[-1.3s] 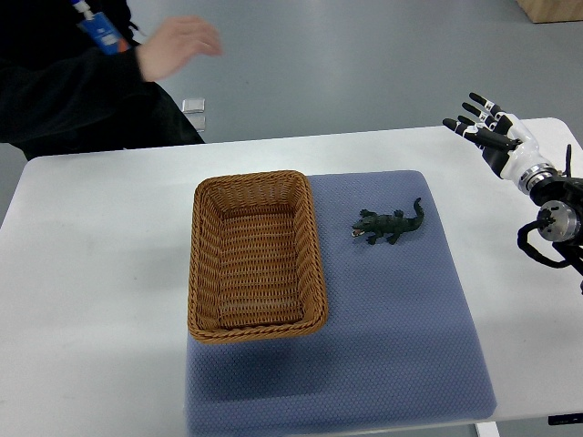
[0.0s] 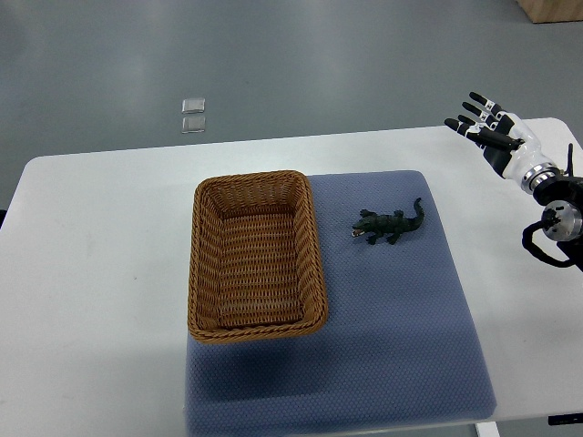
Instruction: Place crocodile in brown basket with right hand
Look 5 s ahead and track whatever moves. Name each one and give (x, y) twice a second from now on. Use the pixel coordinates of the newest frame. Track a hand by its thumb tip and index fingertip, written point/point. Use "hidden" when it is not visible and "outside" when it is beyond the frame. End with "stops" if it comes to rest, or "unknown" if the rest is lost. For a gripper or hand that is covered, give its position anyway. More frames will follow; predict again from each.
white and black robot hand: (446, 122)/(471, 94) (430, 128)/(446, 87) (414, 135)/(420, 81) (392, 175)/(375, 114) (393, 215)/(344, 165) (402, 234)/(341, 194) (405, 241)/(350, 204) (405, 243)/(350, 207) (406, 245)/(352, 210) (405, 243)/(359, 214) (401, 231)/(362, 209)

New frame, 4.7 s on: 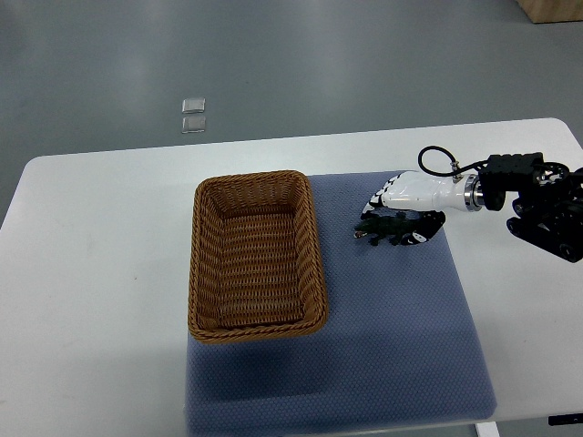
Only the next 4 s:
dark green toy crocodile: (391, 226) (384, 210) (360, 146) (270, 185) (245, 230) (253, 262) stops
white and black robot hand: (404, 241)/(362, 216) (398, 224)/(363, 204) (377, 162)/(341, 135) (301, 198)/(254, 171) (272, 240)/(221, 221) (304, 204)/(255, 162) (352, 119)/(347, 53) (401, 110)/(417, 62) (426, 124)/(447, 93)

